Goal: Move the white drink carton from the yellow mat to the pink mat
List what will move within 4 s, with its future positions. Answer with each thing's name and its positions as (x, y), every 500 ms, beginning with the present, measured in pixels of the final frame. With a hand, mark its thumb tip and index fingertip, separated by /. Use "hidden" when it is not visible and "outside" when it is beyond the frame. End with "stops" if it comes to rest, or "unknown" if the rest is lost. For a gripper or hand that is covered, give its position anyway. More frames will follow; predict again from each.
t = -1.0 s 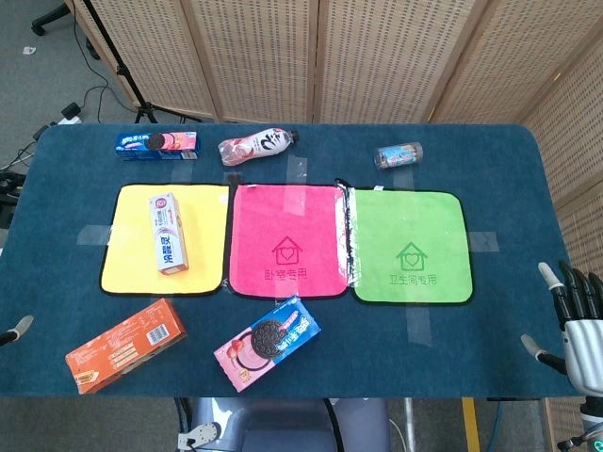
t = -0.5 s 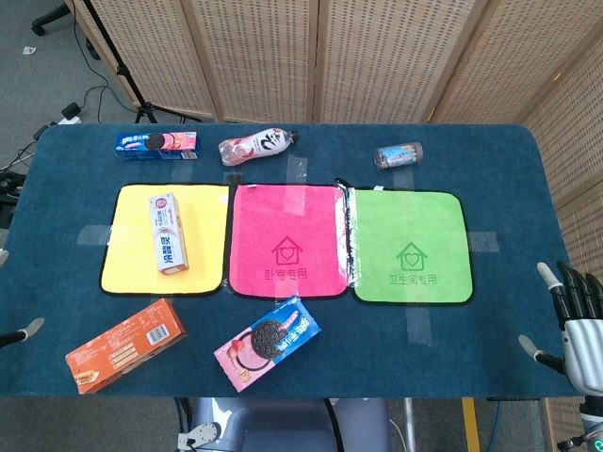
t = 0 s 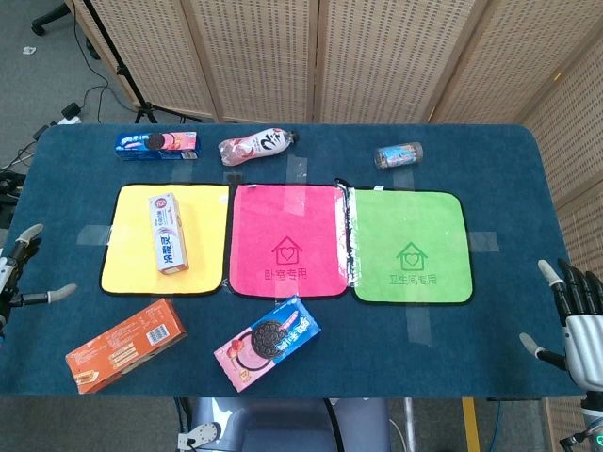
white drink carton: (168, 234) (168, 234) (168, 234) (177, 237) (211, 240) (248, 242) (280, 245) stops
left robot hand: (74, 286)/(41, 226) (121, 234)/(97, 193) (148, 238)/(125, 202) (185, 244)/(162, 208) (228, 250)/(204, 210) (267, 256)/(245, 212) (301, 260)/(278, 215) (282, 252)/(259, 201) (183, 250)/(161, 184)
right robot hand: (522, 335)/(541, 262) (522, 332)/(541, 260) (526, 330)/(548, 256) (530, 329)/(554, 254) (533, 328)/(557, 253) (535, 327)/(560, 253) (536, 326)/(562, 251) (538, 327)/(565, 251) (531, 330)/(556, 255)

